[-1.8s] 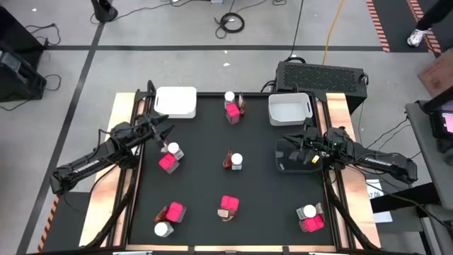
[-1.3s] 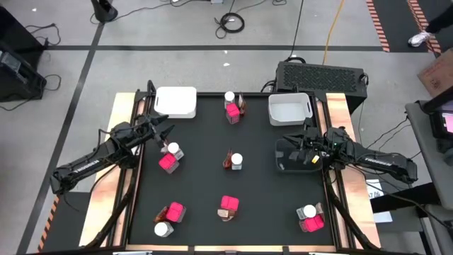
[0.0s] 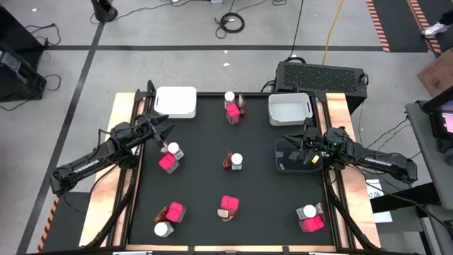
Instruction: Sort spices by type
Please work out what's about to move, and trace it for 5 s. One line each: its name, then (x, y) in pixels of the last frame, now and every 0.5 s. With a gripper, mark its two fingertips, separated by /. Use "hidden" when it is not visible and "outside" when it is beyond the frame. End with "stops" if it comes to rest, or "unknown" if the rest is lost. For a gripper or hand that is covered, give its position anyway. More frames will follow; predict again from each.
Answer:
left gripper: (174, 125)/(168, 115) (174, 125)/(168, 115) (174, 125)/(168, 115) (174, 125)/(168, 115) (174, 124)/(168, 115) (172, 130)/(174, 120) (170, 136)/(180, 126) (167, 143)/(183, 133) (164, 153)/(178, 146) (171, 157)/(183, 151) (171, 160)/(183, 154)
right gripper: (283, 137)/(285, 135) (283, 137)/(285, 135) (283, 137)/(285, 135) (283, 137)/(285, 134) (285, 132)/(287, 129) (275, 140)/(276, 135) (265, 148)/(265, 142) (256, 155)/(256, 147) stops

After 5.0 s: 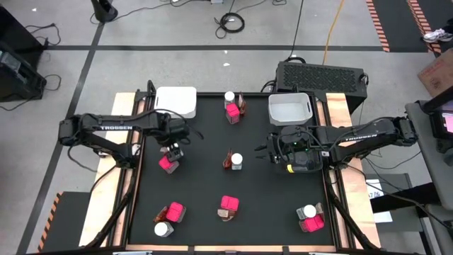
white-capped spice jar: (176, 151) (176, 151) (176, 132) (176, 112) (175, 100) (170, 97) (167, 95) stops
left gripper: (171, 160)/(183, 154) (171, 161)/(182, 154) (174, 142)/(184, 135) (177, 124)/(187, 115) (176, 109)/(186, 101) (170, 100)/(181, 95) (165, 93)/(177, 90) (164, 90)/(176, 89) (165, 93)/(176, 91) (174, 120)/(185, 112) (189, 149)/(201, 143)

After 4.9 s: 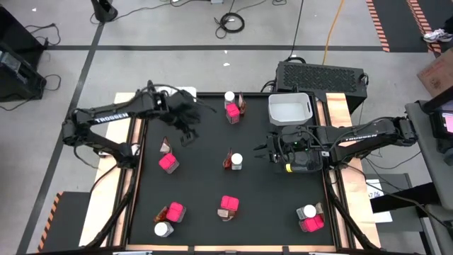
white-capped spice jar: (237, 161) (237, 161) (237, 161) (237, 161) (238, 161) (235, 149) (224, 120) (193, 96) (184, 93) (181, 94) (179, 96)
left gripper: (183, 146)/(196, 139) (209, 164)/(223, 158) (221, 172)/(236, 165) (223, 173)/(238, 165) (225, 174)/(240, 164) (221, 164)/(236, 153) (208, 139)/(225, 127) (191, 108)/(201, 102) (185, 101)/(194, 97) (182, 100)/(191, 97) (179, 100)/(189, 97)

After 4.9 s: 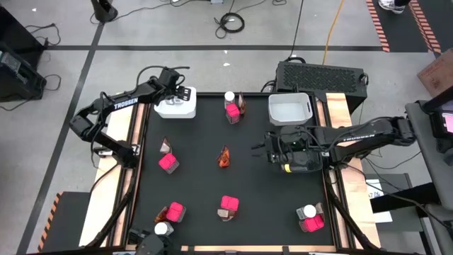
left gripper: (179, 100)/(189, 97) (179, 100)/(189, 97) (179, 99)/(190, 97) (182, 97)/(193, 95) (185, 94)/(197, 94) (196, 110)/(204, 105) (190, 117)/(199, 110) (189, 116)/(198, 110) (189, 116)/(197, 112) (187, 117)/(195, 113) (182, 116)/(191, 113)
right gripper: (251, 156)/(251, 148) (244, 146)/(245, 138) (238, 137)/(240, 130) stops

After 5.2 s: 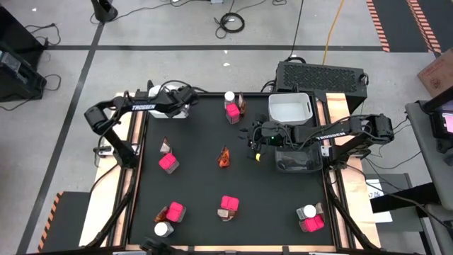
white-capped spice jar: (229, 100) (229, 100) (229, 100) (229, 100) (229, 100) (229, 100) (229, 100) (229, 99) (226, 94) (214, 90) (194, 92)
left gripper: (180, 116)/(188, 113) (205, 113)/(214, 106) (211, 104)/(218, 96) (217, 106)/(224, 97) (222, 111)/(230, 102) (225, 114)/(233, 104) (225, 114)/(232, 104) (226, 114)/(232, 104) (222, 110)/(229, 100) (210, 105)/(218, 96) (191, 104)/(199, 96)

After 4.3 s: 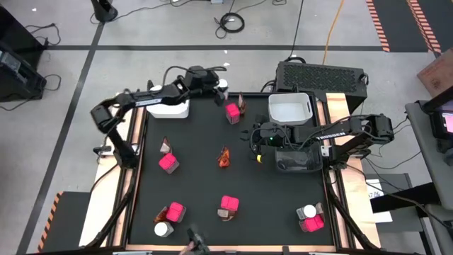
white-capped spice jar: (222, 89) (202, 91) (182, 94) (175, 98) (168, 101) stops
left gripper: (218, 106)/(225, 96) (199, 104)/(207, 96) (180, 103)/(188, 96) (176, 106)/(184, 98) (170, 108)/(178, 101) (169, 110)/(176, 102) (168, 110)/(175, 102) (168, 110)/(175, 102) (169, 110)/(176, 102) (170, 111)/(177, 103) (172, 113)/(179, 105)

